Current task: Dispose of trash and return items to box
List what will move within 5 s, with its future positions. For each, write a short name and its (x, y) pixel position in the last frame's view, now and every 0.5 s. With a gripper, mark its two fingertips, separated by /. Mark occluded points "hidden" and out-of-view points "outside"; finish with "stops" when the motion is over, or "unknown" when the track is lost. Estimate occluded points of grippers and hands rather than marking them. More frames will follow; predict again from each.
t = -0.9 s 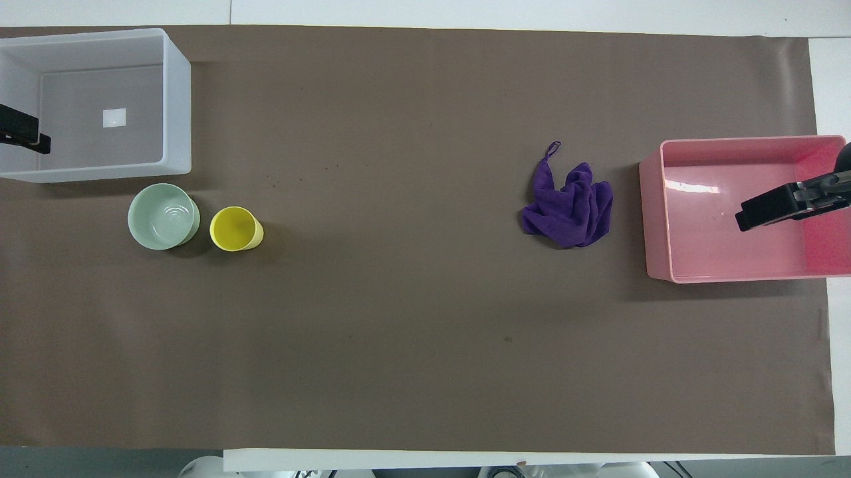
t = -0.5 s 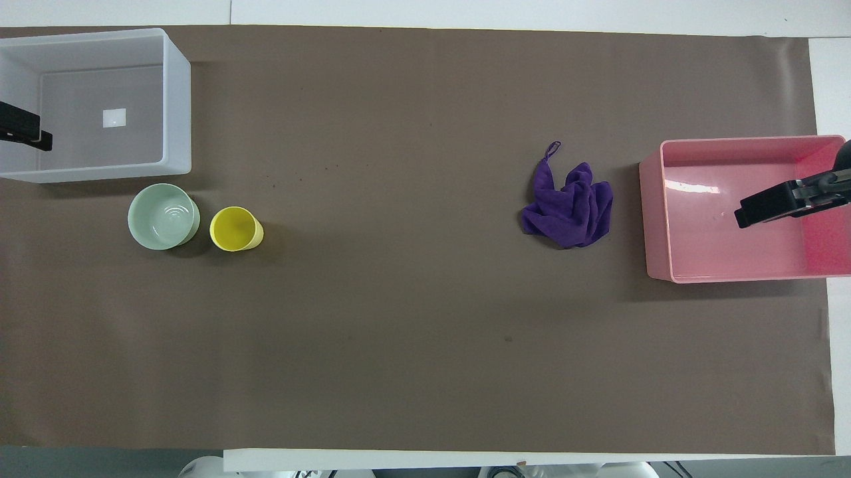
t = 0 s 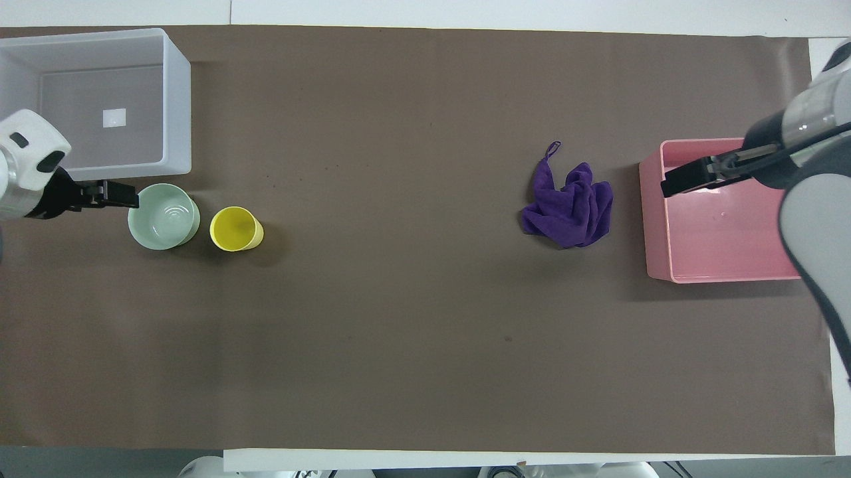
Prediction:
pale green bowl: (164, 216) (164, 216) (164, 216) (165, 204) (117, 197) (100, 108) (111, 86) (117, 99) (121, 106) stops
purple cloth: (566, 206) (566, 206) (569, 206) (583, 199) (648, 180) (734, 200) (736, 227) (716, 230) (705, 232) stops
robot's left gripper: (127, 194)/(72, 198) (162, 217)/(113, 221) (161, 204)/(123, 208) (141, 207)/(138, 208) (80, 201)/(77, 201) (66, 104)/(64, 105) (88, 101)/(86, 102) (82, 88)/(43, 101) (140, 179)/(90, 190) (237, 214)/(190, 224) (225, 227)/(197, 233)
robot's right gripper: (732, 178)/(670, 190) (604, 188)/(558, 201) (582, 214)/(554, 221) (592, 197)/(587, 198) (669, 174)/(663, 175) (763, 198)/(757, 199) (746, 228)/(741, 228) (753, 222)/(722, 225) (722, 188)/(666, 196) (759, 183)/(695, 189) (839, 227)/(761, 232)

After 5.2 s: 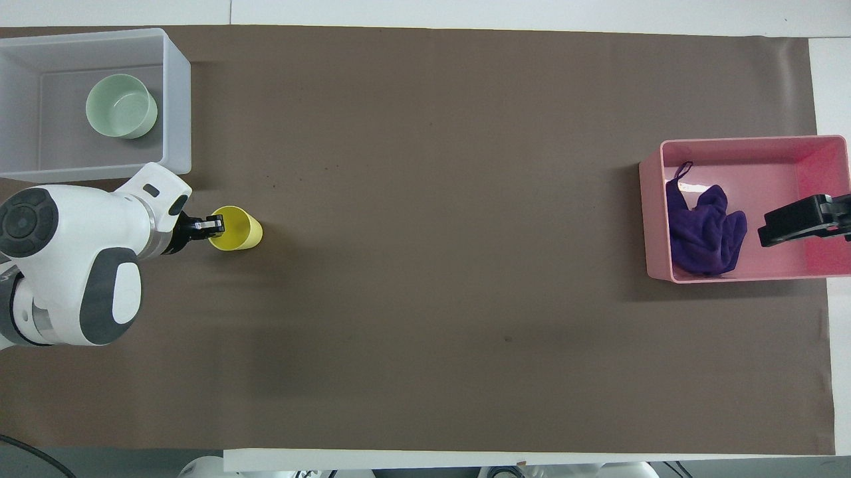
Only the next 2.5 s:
yellow cup: (235, 228) (212, 188) (76, 107) (101, 101) stops
robot's left gripper: (217, 228)/(205, 230) (190, 193)/(188, 194) (48, 116)/(46, 117) (79, 108)/(77, 109) (88, 95)/(53, 110) (65, 160)/outside

